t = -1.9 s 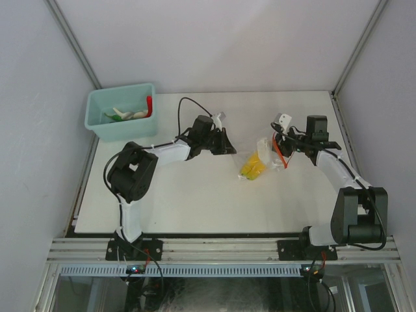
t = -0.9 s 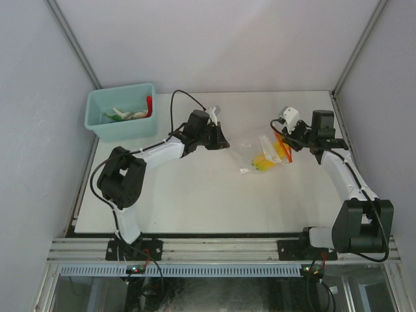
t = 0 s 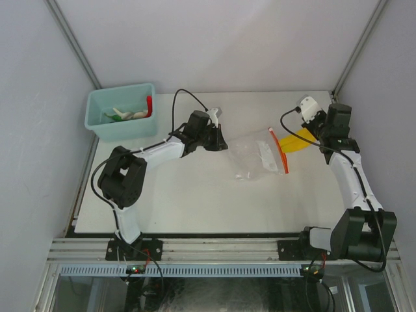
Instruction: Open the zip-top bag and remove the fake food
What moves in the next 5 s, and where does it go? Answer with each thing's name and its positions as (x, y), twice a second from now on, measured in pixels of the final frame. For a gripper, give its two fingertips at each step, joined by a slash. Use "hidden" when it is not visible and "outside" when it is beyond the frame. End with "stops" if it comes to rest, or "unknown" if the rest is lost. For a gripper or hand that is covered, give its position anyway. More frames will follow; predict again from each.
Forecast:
yellow fake banana bunch: (296, 140) (302, 129) (289, 137) (284, 135) (276, 135) (262, 147) (258, 162) (254, 171) (251, 168) (236, 159) (198, 133)
robot's left gripper: (227, 147)/(227, 147) (218, 143)/(229, 144) (202, 130)/(217, 132) (178, 126)/(197, 127) (185, 124)/(199, 126) (215, 125)/(223, 126) (245, 142)/(251, 153) (258, 148)/(263, 159) (261, 152)/(263, 155) (242, 144)/(245, 147) (187, 120)/(193, 120)
robot's right gripper: (315, 123)/(317, 122) (321, 113)/(323, 112) (308, 122)/(309, 121) (303, 121)/(304, 121) (293, 124)/(294, 124) (275, 132)/(275, 131) (263, 143)/(263, 141) (261, 147)/(261, 145) (261, 149)/(261, 144) (263, 155)/(265, 134) (267, 152)/(272, 137)

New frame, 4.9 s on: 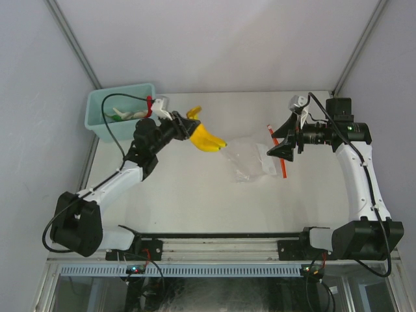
yellow fake banana bunch: (203, 135) (166, 119) (144, 106) (128, 96) (125, 100) (117, 109) (109, 116) (109, 116) hidden hidden hidden
robot's left gripper: (194, 121)/(199, 121) (148, 111)/(155, 109) (123, 100)/(129, 95) (109, 96)/(115, 91) (106, 97)/(112, 92) (106, 109)/(112, 103) (99, 110)/(113, 95) (105, 102)/(121, 88) (149, 103)/(170, 98) (124, 94)/(147, 93) (110, 99)/(135, 101)
robot's right gripper: (267, 152)/(271, 136) (268, 152)/(274, 139) (269, 150)/(276, 138) (270, 152)/(277, 140) (270, 153)/(278, 141) (271, 153)/(279, 141) (272, 152)/(280, 141) (275, 150)/(284, 140) (284, 135)/(300, 120) (299, 103)/(324, 86) (298, 98)/(323, 84)

